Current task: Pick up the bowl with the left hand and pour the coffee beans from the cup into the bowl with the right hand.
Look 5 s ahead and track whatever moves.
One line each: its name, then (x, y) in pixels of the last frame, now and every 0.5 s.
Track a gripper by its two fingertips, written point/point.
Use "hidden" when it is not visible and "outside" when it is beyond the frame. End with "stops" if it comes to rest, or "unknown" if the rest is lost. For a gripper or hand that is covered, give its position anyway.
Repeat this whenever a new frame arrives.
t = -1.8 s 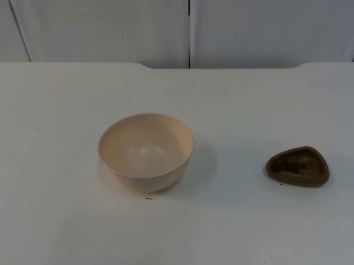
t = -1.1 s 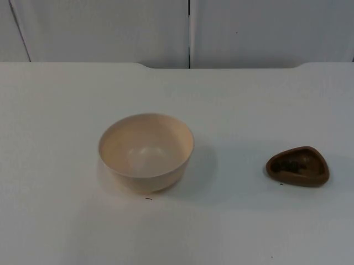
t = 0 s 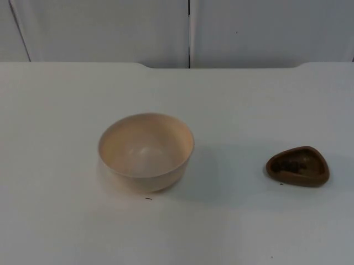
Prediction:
robot's left gripper: outside outside outside outside/(43, 42) (35, 92)/(90, 79) (45, 122)/(97, 108) (62, 129)/(112, 117) (65, 143)/(112, 132) (74, 151)/(121, 142) (80, 151)/(115, 145) (87, 150)/(107, 147)

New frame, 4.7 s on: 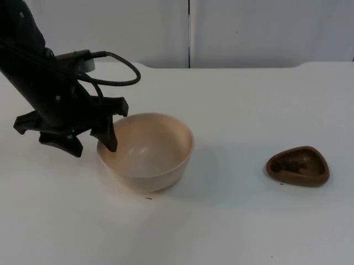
peach plastic bowl: (146, 152) (146, 152) (143, 153) (141, 154) (141, 118) (176, 131) (199, 150) (196, 152) (194, 155) (188, 146) (182, 144)
robot's left gripper: (83, 151)/(111, 146) (87, 150)/(107, 147) (93, 149)/(102, 148) (99, 149)/(100, 149) (97, 117)/(97, 117) (131, 129)/(132, 128) (150, 142)/(151, 142) (147, 144)/(148, 144) (146, 145)/(147, 145) (141, 129)/(142, 129) (136, 130)/(136, 130)

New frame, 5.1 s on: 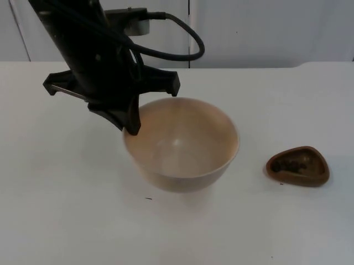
robot's right gripper: outside outside outside outside (344, 124)/outside (322, 151)/outside (318, 156)/outside (314, 170)/outside (310, 171)/(347, 171) (312, 170)/(341, 170) (315, 169)/(338, 169)

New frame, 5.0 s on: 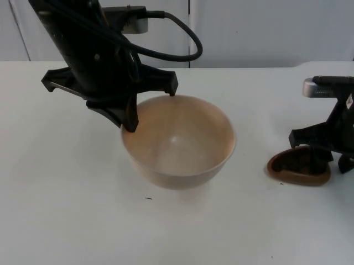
peach plastic bowl: (179, 141) (178, 142) (178, 142) (177, 144) (176, 146) (176, 147) (176, 148) (175, 149) (176, 149) (178, 148) (179, 148)
brown wooden cup: (300, 167) (303, 166) (305, 165) (318, 135) (340, 87) (341, 70) (337, 60) (334, 51) (269, 33) (247, 38) (244, 30)
coffee beans: (290, 166) (293, 166) (295, 165) (308, 136) (329, 90) (330, 73) (325, 64) (320, 55) (252, 41) (231, 49) (229, 44)
robot's right gripper: (315, 169)/(338, 169) (315, 169)/(337, 169) (321, 167)/(328, 167) (333, 137)/(339, 137) outside outside outside outside (284, 26)/(290, 23) (262, 27)/(268, 24) (255, 12)/(261, 6)

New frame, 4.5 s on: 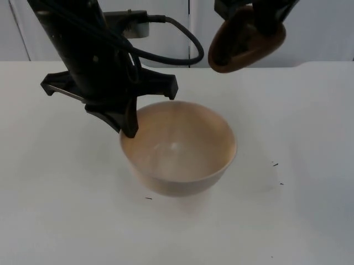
brown wooden cup: (247, 38) (244, 30) (240, 23) (234, 17) (229, 12) (229, 8) (220, 3) (219, 1) (220, 0) (219, 0) (214, 0)
coffee beans: (231, 49) (229, 44) (226, 39) (221, 34) (218, 29) (220, 27) (213, 22) (214, 18) (217, 18) (210, 57) (188, 150)
robot's right gripper: (262, 27)/(268, 24) (255, 12)/(261, 6) (252, 1)/outside outside outside outside outside outside outside outside outside

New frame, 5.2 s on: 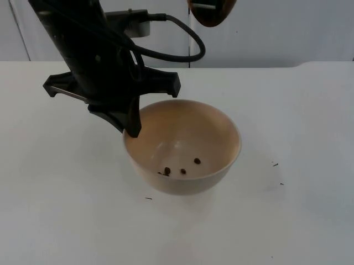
peach plastic bowl: (182, 147) (182, 147) (183, 147) (185, 146) (185, 146) (185, 146) (185, 147) (185, 147) (185, 147) (182, 151) (179, 161)
brown wooden cup: (212, 0) (220, 1) (224, 1) (225, 0) (226, 1) (234, 6) (247, 18) (261, 25) (280, 24) (302, 54) (312, 104)
coffee beans: (179, 169) (182, 166) (181, 167) (175, 170) (173, 169) (174, 169) (173, 169) (173, 169) (173, 170) (169, 174) (167, 184)
robot's left gripper: (134, 132)/(135, 132) (134, 132)/(135, 132) (134, 132)/(135, 132) (136, 132)/(137, 132) (137, 132)/(138, 132) (137, 132)/(138, 132) (137, 132)/(138, 132) (137, 133)/(138, 133) (137, 133)/(138, 133) (136, 135)/(137, 135) (136, 147)/(136, 147)
robot's right gripper: outside outside outside outside outside outside outside (275, 21)/(281, 19) (294, 18)/(300, 16) (324, 55)/(330, 54) (329, 110)/(335, 109)

